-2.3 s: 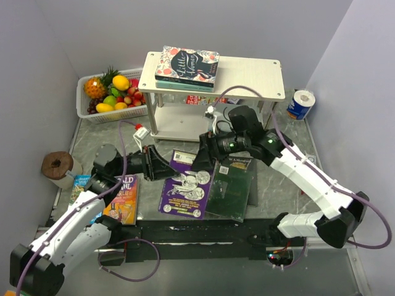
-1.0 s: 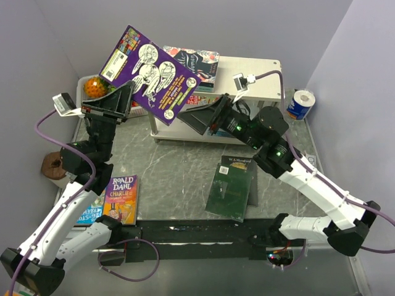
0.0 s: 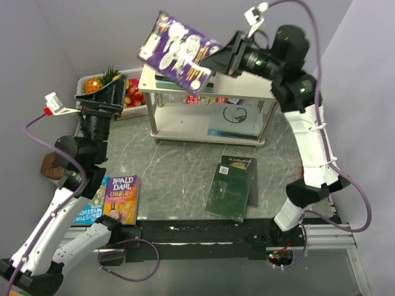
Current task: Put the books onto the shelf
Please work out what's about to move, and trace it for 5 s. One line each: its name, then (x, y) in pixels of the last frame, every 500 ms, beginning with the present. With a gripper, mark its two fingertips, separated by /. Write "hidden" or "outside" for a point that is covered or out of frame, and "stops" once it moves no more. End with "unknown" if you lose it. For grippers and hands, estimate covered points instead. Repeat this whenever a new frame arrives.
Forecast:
purple paperback book: (180, 53) (197, 55) (204, 57) (202, 60) (202, 60) (202, 60) (202, 60) (201, 60) (199, 60) (195, 58) (194, 58)
robot's left gripper: (121, 82)/(124, 74) (117, 91)/(126, 79) (124, 92)/(134, 80) (128, 93)/(138, 81) (125, 93)/(137, 81) (135, 51)/(149, 42) (160, 54)/(167, 48) (161, 44)/(167, 39) (162, 51)/(168, 47) (161, 54)/(168, 49) (162, 56)/(168, 52)
robot's right gripper: (200, 62)/(202, 63) (216, 64)/(218, 66) (220, 57)/(221, 59) (215, 57)/(221, 67) (227, 56)/(239, 66) (233, 76)/(243, 80) (223, 76)/(235, 81) (219, 73)/(231, 77) (216, 67)/(227, 71) (214, 63)/(225, 67) (213, 62)/(224, 66)

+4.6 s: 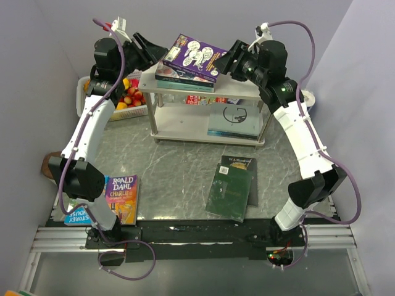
robot's left gripper: (160, 54)/(168, 50) (163, 58)/(169, 54) (159, 63)/(165, 60) (157, 65)/(163, 62) (151, 68)/(162, 63) (141, 64)/(152, 56) (151, 67)/(159, 61) (154, 65)/(161, 60) (155, 67)/(162, 62) (153, 68)/(160, 63) (113, 78)/(124, 67)
robot's right gripper: (214, 63)/(225, 67) (212, 62)/(224, 66) (211, 62)/(222, 66) (210, 62)/(220, 65) (208, 60)/(219, 64) (222, 71)/(230, 73) (214, 67)/(222, 70) (212, 67)/(220, 69) (210, 67)/(218, 69) (208, 67)/(218, 70) (224, 80)/(231, 81)

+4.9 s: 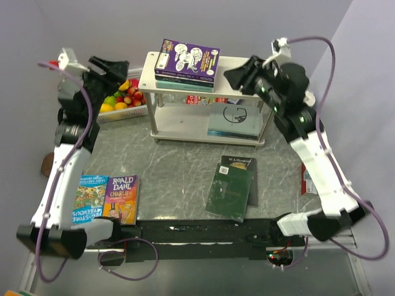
dark green book: (230, 192) (230, 192) (230, 192) (230, 192) (222, 193) (220, 194) (219, 193) (205, 162) (187, 143) (193, 139) (197, 137)
robot's left gripper: (115, 73)/(127, 62) (116, 152)/(130, 137) (134, 182)/(144, 167) (178, 187)/(191, 179) (201, 192)/(211, 188) (206, 195)/(210, 193) (211, 195)/(212, 194) (198, 163)/(200, 162) (181, 149)/(183, 148) (192, 137)/(193, 136) (202, 138)/(203, 137)
robot's right gripper: (225, 73)/(233, 75) (193, 168)/(202, 165) (209, 172)/(227, 172) (238, 183)/(254, 191) (232, 183)/(240, 187) (229, 184)/(237, 188) (227, 185)/(238, 190) (236, 170)/(250, 176) (250, 163)/(265, 171) (253, 164)/(267, 171) (253, 160)/(268, 167)

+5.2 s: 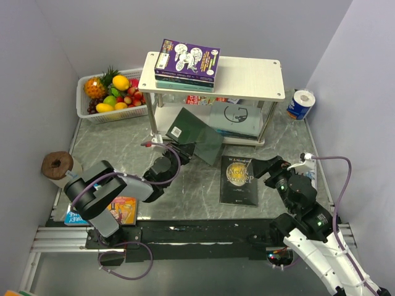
dark green book: (195, 136) (205, 116) (214, 108) (221, 112) (221, 117) (224, 119) (227, 117) (231, 115) (232, 117) stops
robot's left gripper: (194, 142)/(196, 142) (204, 119)/(204, 118) (214, 109)/(215, 108) (220, 113)/(220, 112) (220, 121)/(222, 116) (224, 132)/(226, 125) (230, 128)/(230, 126) (236, 120)/(236, 116) (235, 132)/(235, 123) (233, 143)/(233, 132) (207, 168)/(215, 159)

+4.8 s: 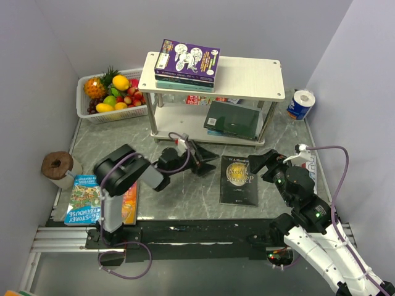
robot's left gripper: (215, 167)/(219, 156) (186, 159)/(195, 152) (191, 132)/(191, 132) (181, 150)/(181, 150) (178, 158)/(178, 158) (179, 159)/(179, 159) (180, 160)/(180, 160) (180, 160)/(180, 160) (187, 141)/(187, 141) (194, 128)/(194, 128) (195, 127)/(195, 127)
robot's right gripper: (250, 156)/(266, 162) (248, 156)/(248, 156) (241, 146)/(241, 146) (241, 137)/(241, 137) (243, 134)/(243, 134) (239, 137)/(239, 137) (238, 137)/(238, 137) (240, 133)/(240, 133) (245, 131)/(245, 131) (263, 138)/(276, 146) (277, 147)/(281, 151)

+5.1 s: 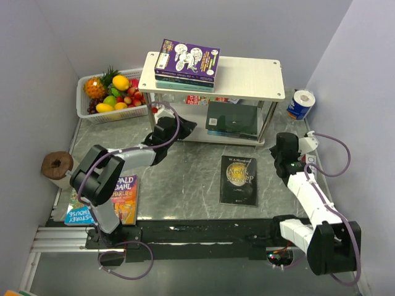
robot's left gripper: (195, 123)/(195, 123) (198, 109)/(198, 109) (203, 112)/(203, 112) (207, 112)/(207, 112) (209, 112)/(209, 112) (211, 109)/(211, 109) (198, 113)/(198, 113) (200, 113)/(200, 113) (208, 118)/(208, 118) (206, 124)/(206, 124) (207, 125)/(207, 125)
robot's right gripper: (278, 147)/(281, 151) (279, 135)/(284, 144) (273, 129)/(277, 138) (270, 128)/(274, 137) (269, 121)/(273, 130) (264, 117)/(267, 125) (268, 120)/(272, 129) (275, 127)/(278, 133) (274, 128)/(277, 134) stops

